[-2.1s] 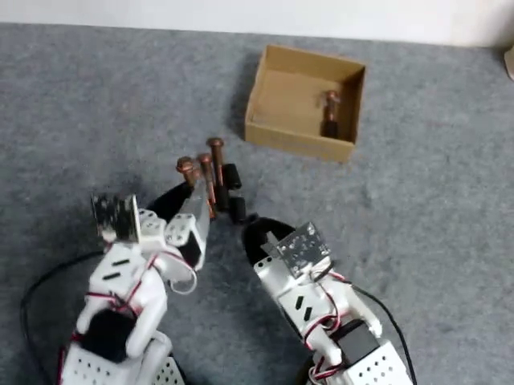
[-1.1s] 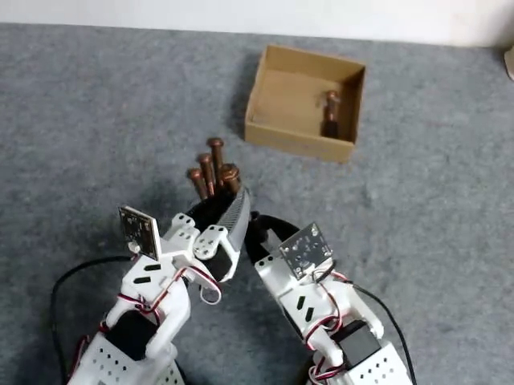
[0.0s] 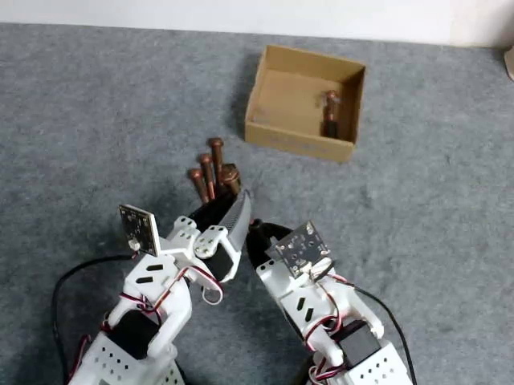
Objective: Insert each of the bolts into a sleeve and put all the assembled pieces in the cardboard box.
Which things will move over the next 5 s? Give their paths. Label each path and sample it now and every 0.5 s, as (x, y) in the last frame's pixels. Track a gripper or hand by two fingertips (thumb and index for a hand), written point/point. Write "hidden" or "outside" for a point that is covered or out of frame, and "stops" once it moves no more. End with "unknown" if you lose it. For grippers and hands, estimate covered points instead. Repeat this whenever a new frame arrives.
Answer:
copper bolt: (239, 194) (239, 197) (236, 196) (232, 188) (233, 192) (237, 197) (240, 201) (246, 207) (252, 212) (257, 220) (271, 218)
left gripper: (234, 194)/(247, 190) (234, 197)/(247, 192) (230, 197)/(243, 192) (227, 184)/(240, 180) (227, 192)/(240, 188) (230, 196)/(243, 190) (234, 202)/(247, 198) (242, 209)/(255, 205) (248, 213)/(263, 209) (243, 213)/(278, 215) (220, 201)/(252, 204)
right gripper: (251, 229)/(264, 223) (251, 229)/(264, 223) (247, 221)/(260, 213) (241, 226)/(252, 218) (247, 222)/(261, 215) (243, 233)/(255, 226) (245, 233)/(257, 225) (250, 230)/(263, 223) (253, 228)/(267, 221) (254, 228)/(268, 221) (265, 222)/(279, 215)

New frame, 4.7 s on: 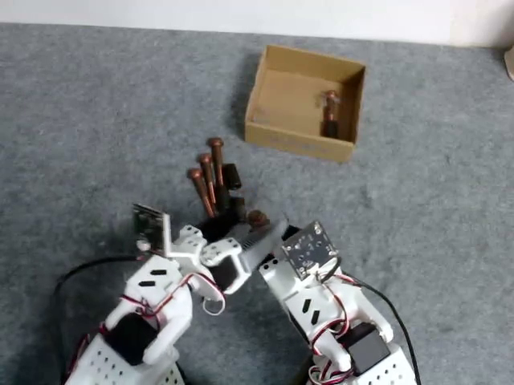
copper bolt: (259, 225) (279, 214) (300, 185) (322, 129) hidden hidden hidden hidden (340, 110) stops
black sleeve: hidden hidden (292, 218) hidden hidden hidden hidden hidden (337, 129) stops
left gripper: (239, 213)/(287, 218) (207, 194)/(228, 195) (184, 181)/(191, 180) (175, 178)/(183, 178) (171, 176)/(180, 176) (171, 176)/(180, 176) (171, 176)/(180, 176) (148, 176)/(157, 176) (125, 176)/(135, 175) (119, 177)/(129, 176) (117, 179)/(128, 177)
right gripper: (255, 228)/(268, 221) (272, 218)/(287, 211) (292, 191)/(307, 183) (316, 136)/(330, 131) (327, 114)/(342, 110) (329, 113)/(346, 109) (331, 112)/(350, 109) (286, 148)/(307, 139) (242, 184)/(264, 169) (229, 198)/(252, 183) (225, 207)/(247, 192)

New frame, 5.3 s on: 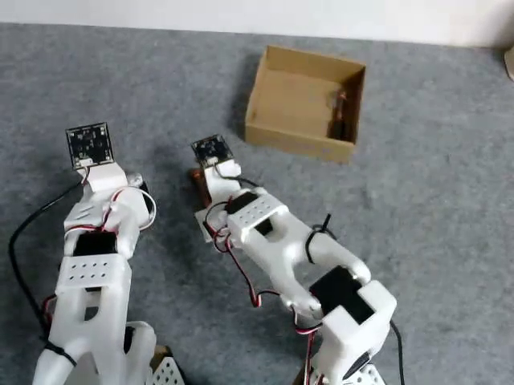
copper bolt: (202, 192) (200, 193) (198, 193) (198, 193) (198, 193) (198, 193) (199, 193) (193, 196) (179, 201) (176, 183) (205, 179)
black sleeve: hidden hidden hidden hidden (302, 208) (302, 208) (302, 209) (302, 209) (300, 213) (271, 228) (259, 233)
left gripper: (116, 180)/(127, 178) (116, 180)/(127, 178) (118, 179)/(129, 178) (136, 174)/(148, 173) (176, 168)/(194, 162) (181, 180)/(201, 169) (183, 193)/(203, 182) (181, 200)/(198, 192) (171, 200)/(184, 195) (168, 186)/(181, 184) (200, 175)/(214, 167)
right gripper: (222, 213)/(244, 198) (227, 212)/(245, 201) (231, 210)/(246, 202) (243, 206)/(258, 198) (291, 208)/(311, 202) (291, 207)/(311, 202) (291, 208)/(311, 202) (291, 208)/(311, 203) (289, 211)/(307, 205) (261, 225)/(275, 217) (250, 229)/(264, 220)

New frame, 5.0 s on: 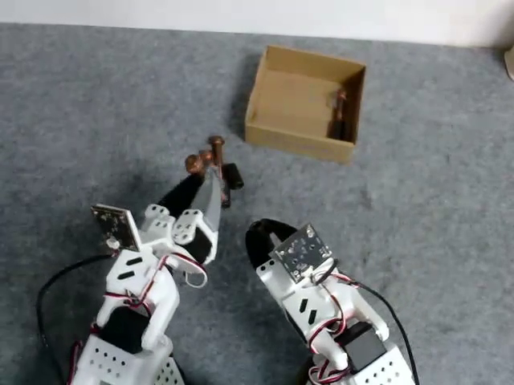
copper bolt: (205, 179) (239, 193) (244, 205) (249, 217) (251, 226) (254, 232) (258, 238) (270, 227) (299, 184) (324, 99) (325, 117)
black sleeve: (259, 233) (259, 236) (259, 237) (259, 238) (259, 239) hidden (260, 245) (271, 235) (293, 216) hidden hidden
left gripper: (200, 175)/(214, 167) (234, 190)/(247, 185) (239, 202)/(252, 198) (244, 214)/(258, 210) (247, 225)/(262, 220) (244, 228)/(266, 238) (215, 213)/(239, 231) (174, 191)/(180, 192) (159, 189)/(165, 192) (157, 186)/(163, 189) (157, 183)/(162, 187)
right gripper: (250, 229)/(264, 220) (249, 231)/(263, 222) (250, 231)/(264, 222) (250, 230)/(265, 222) (250, 231)/(264, 222) (249, 233)/(264, 224) (249, 233)/(265, 224) (260, 224)/(277, 214) (289, 185)/(307, 175) (317, 105)/(332, 100) (319, 113)/(335, 110)
human hand: outside outside outside outside outside outside outside outside outside (435, 382)/(402, 377) (426, 380)/(390, 372)

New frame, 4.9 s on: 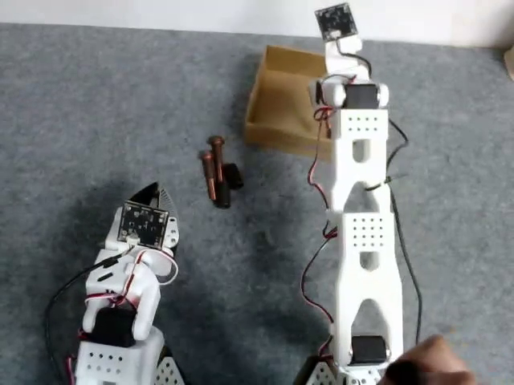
copper bolt: (209, 174) (209, 174) (209, 174) (209, 174) (208, 175) (206, 175) (202, 176) (199, 177) (197, 177) stops
black sleeve: (233, 176) (233, 176) (233, 176) hidden hidden hidden hidden hidden hidden hidden (300, 211)
black sleeve: (222, 195) (222, 195) (222, 195) hidden hidden (218, 196) (216, 196) (213, 197) stops
left gripper: (157, 183)/(162, 187) (157, 183)/(162, 187) (154, 182)/(160, 186) (151, 182)/(157, 184) (150, 181)/(157, 183) (150, 181)/(157, 184) (150, 180)/(157, 184) (150, 180)/(157, 184) (154, 181)/(161, 185) (161, 183)/(168, 185) (167, 184)/(176, 185)
right gripper: (319, 113)/(334, 110) (319, 113)/(340, 109) (254, 113)/(273, 103) (219, 174)/(244, 157) (220, 205)/(247, 188) (223, 189)/(245, 176) (221, 182)/(241, 171) (222, 184)/(238, 175) (238, 194)/(254, 185) (263, 206)/(282, 196) (288, 219)/(309, 207)

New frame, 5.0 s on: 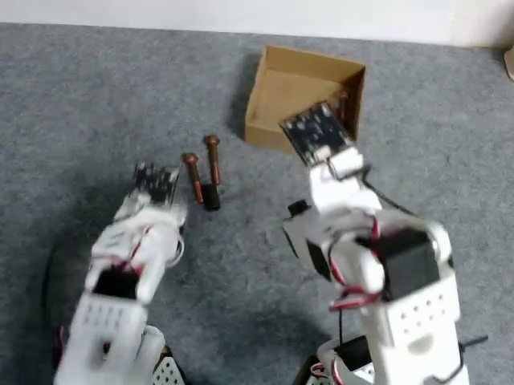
copper bolt: (194, 176) (194, 176) (194, 176) (194, 176) (196, 177) (198, 176) (201, 171) (203, 167) (232, 181) (248, 193) (264, 206)
black sleeve: (300, 211) (301, 219) (303, 226) (304, 234) (303, 233) (298, 231) (286, 227) (275, 224) (268, 221) (269, 224) (270, 240)
left gripper: (167, 184)/(176, 185) (173, 183)/(186, 182) (180, 182)/(197, 179) (186, 181)/(207, 176) (189, 181)/(206, 176) (192, 179)/(207, 173) (194, 173)/(210, 167) (197, 167)/(213, 161) (226, 181)/(243, 180) (242, 193)/(257, 192) (258, 205)/(272, 205)
right gripper: (288, 219)/(309, 207) (290, 226)/(310, 215) (291, 233)/(311, 222) (292, 240)/(312, 230) (292, 239)/(312, 229) (288, 236)/(306, 226) (276, 230)/(294, 220) (264, 223)/(281, 213) (257, 220)/(273, 209) (258, 222)/(274, 212) (260, 234)/(276, 225)

